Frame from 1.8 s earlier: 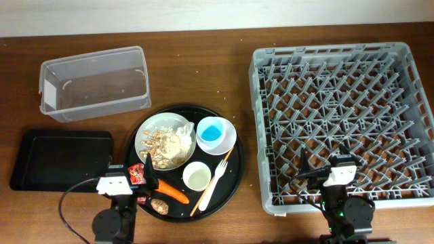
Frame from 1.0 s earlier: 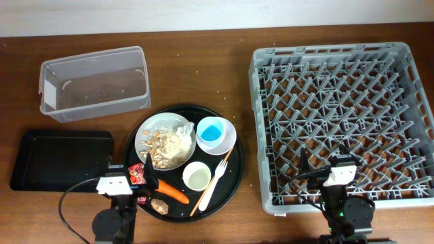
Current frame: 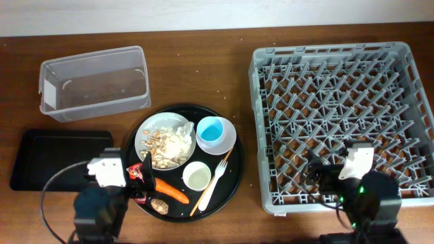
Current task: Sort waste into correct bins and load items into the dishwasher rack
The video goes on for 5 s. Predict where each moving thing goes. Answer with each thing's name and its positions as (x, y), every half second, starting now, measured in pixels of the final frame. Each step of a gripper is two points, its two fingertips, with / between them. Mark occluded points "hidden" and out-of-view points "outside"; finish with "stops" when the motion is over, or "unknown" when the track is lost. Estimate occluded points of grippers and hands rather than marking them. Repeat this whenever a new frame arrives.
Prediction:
red wrapper: (138, 183) (139, 184) (139, 186) (139, 187) hidden hidden (122, 89) stops
crumpled white napkin: (185, 132) (185, 132) (185, 132) (185, 132) (185, 132) (185, 132) (185, 132) (185, 132) (185, 132) (185, 132) (148, 92)
robot's left gripper: (110, 154)/(149, 154) (114, 147)/(152, 146) (128, 171)/(161, 165) (136, 182)/(155, 176) (137, 185)/(145, 183) (131, 148)/(131, 148) (105, 76)/(119, 70) (160, 119)/(179, 117) (176, 135)/(193, 133) (184, 134)/(185, 134) (156, 93)/(156, 93)
robot's right gripper: (310, 153)/(347, 152) (307, 164)/(345, 163) (304, 166)/(341, 166) stops

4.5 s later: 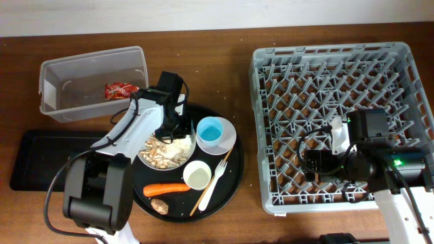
crumpled white napkin: (185, 132) (148, 92) (130, 94) hidden (123, 98) (123, 98) hidden hidden hidden hidden hidden
blue cup: (211, 131) (211, 131) (211, 131) (211, 131) (211, 131) (215, 131) (234, 125) (245, 123) (250, 124) (254, 126) (254, 126)
robot's left gripper: (184, 134)/(185, 134) (156, 93)/(156, 93) (119, 82)/(127, 79) (145, 107)/(157, 104) (187, 123)/(205, 124) (205, 130)/(207, 130) (207, 113)/(207, 113) (233, 116)/(233, 116) (236, 116)/(236, 116) (242, 120)/(242, 120) (244, 118)/(244, 118)
robot's right gripper: (302, 167)/(338, 167) (302, 167)/(338, 167) (302, 167)/(338, 168) (302, 167)/(338, 168) (302, 169)/(338, 170) (302, 169)/(339, 170) (294, 151)/(328, 151) (261, 148)/(270, 127) (262, 150)/(267, 128) (261, 144)/(268, 121) (262, 141)/(266, 124)

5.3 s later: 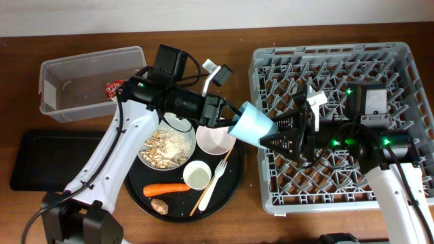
blue cup: (253, 126) (311, 126) (368, 136) (403, 152) (401, 156) (398, 160) (397, 163) stops
white cup: (197, 175) (197, 175) (197, 175) (197, 175) (197, 175) (197, 175) (197, 175) (194, 174) (221, 144) (240, 119) (243, 113)
robot's left gripper: (244, 118)/(247, 120) (184, 116)/(194, 116) (166, 123)/(178, 123) (166, 125)/(178, 125) (165, 125)/(178, 126) (164, 125)/(178, 126) (169, 135)/(186, 136) (179, 175)/(187, 176) (213, 143)/(213, 143) (229, 118)/(229, 118) (229, 113)/(229, 113)
robot's right gripper: (262, 140)/(265, 125) (295, 136)/(310, 134) (392, 154)/(409, 166) (398, 136)/(421, 161) (337, 152)/(351, 160) (275, 182)/(286, 181) (285, 159)/(310, 158) (286, 159)/(311, 159) (274, 152)/(297, 148) (248, 136)/(255, 115) (247, 130)/(251, 106)

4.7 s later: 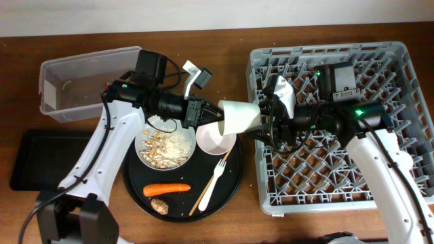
white cup: (239, 117) (245, 110) (246, 111) (245, 109) (248, 104) (290, 88) (393, 140) (371, 146) stops
robot's left gripper: (227, 116)/(227, 116) (233, 110)/(233, 110) (234, 110)/(234, 110) (232, 105)/(233, 106) (232, 105)/(233, 106) (181, 115)/(188, 113) (175, 118)/(182, 116) (175, 118)/(182, 116) (172, 119)/(182, 117) (147, 137)/(160, 136) (144, 137)/(158, 136)
robot's right gripper: (247, 132)/(253, 110) (246, 129)/(248, 103) (245, 123)/(246, 95) (245, 127)/(248, 100) (245, 122)/(247, 100) (292, 101)/(304, 94) (385, 135)/(404, 146) (372, 137)/(400, 153) (348, 130)/(374, 149) (246, 142)/(271, 134) (227, 145)/(239, 143)

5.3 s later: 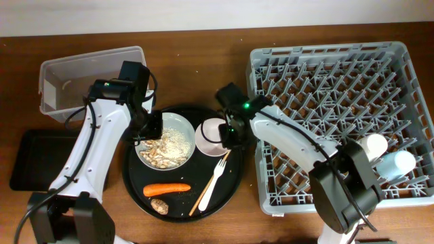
pink bowl: (215, 137) (215, 136) (215, 136) (230, 117) (272, 97) (325, 85) (378, 74) (390, 72) (377, 77) (356, 84) (353, 85)
robot's left gripper: (144, 137)/(158, 136) (144, 137)/(158, 136) (144, 137)/(158, 136) (144, 137)/(158, 136) (144, 137)/(158, 136) (144, 137)/(158, 136) (145, 137)/(159, 135) (146, 135)/(160, 134) (146, 135)/(160, 133) (146, 135)/(160, 134) (173, 125)/(190, 125)
robot's right gripper: (229, 144)/(236, 142) (232, 138)/(238, 137) (232, 136)/(238, 135) (238, 136)/(239, 136) (364, 67)/(365, 67) (413, 72)/(413, 72) (390, 77)/(391, 77) (397, 73)/(398, 73) (357, 84)/(369, 83) (345, 114)/(362, 117) (320, 156)/(337, 158)

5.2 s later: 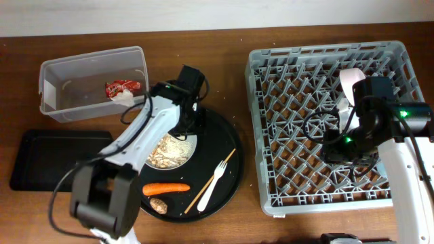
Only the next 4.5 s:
grey plate: (166, 140) (166, 140) (159, 140) (138, 139) (117, 139) (92, 139) (85, 138) (92, 133) stops
rice and food scraps: (166, 148) (166, 148) (160, 147) (140, 147) (119, 147) (94, 146) (83, 151) (83, 159) (82, 162) (83, 163)
orange carrot: (165, 188) (165, 188) (159, 187) (157, 189) (155, 191) stops
round black tray: (183, 163) (183, 163) (179, 164) (177, 165) (174, 167) stops
white plastic fork: (212, 186) (212, 186) (205, 189) (203, 191) (201, 192) stops
wooden chopstick: (210, 181) (209, 181) (204, 185) (202, 186) (200, 187) stops
brown food lump: (158, 205) (157, 205) (149, 204) (148, 206) (146, 208) stops
robot's left gripper: (187, 130)/(203, 129) (193, 133)/(202, 131) (192, 136)/(192, 136) (183, 140)/(183, 140) (175, 135)/(175, 135) (121, 121)/(121, 121) (106, 116)/(106, 116) (101, 115)/(101, 115) (96, 112)/(96, 112) (90, 119)/(90, 119)

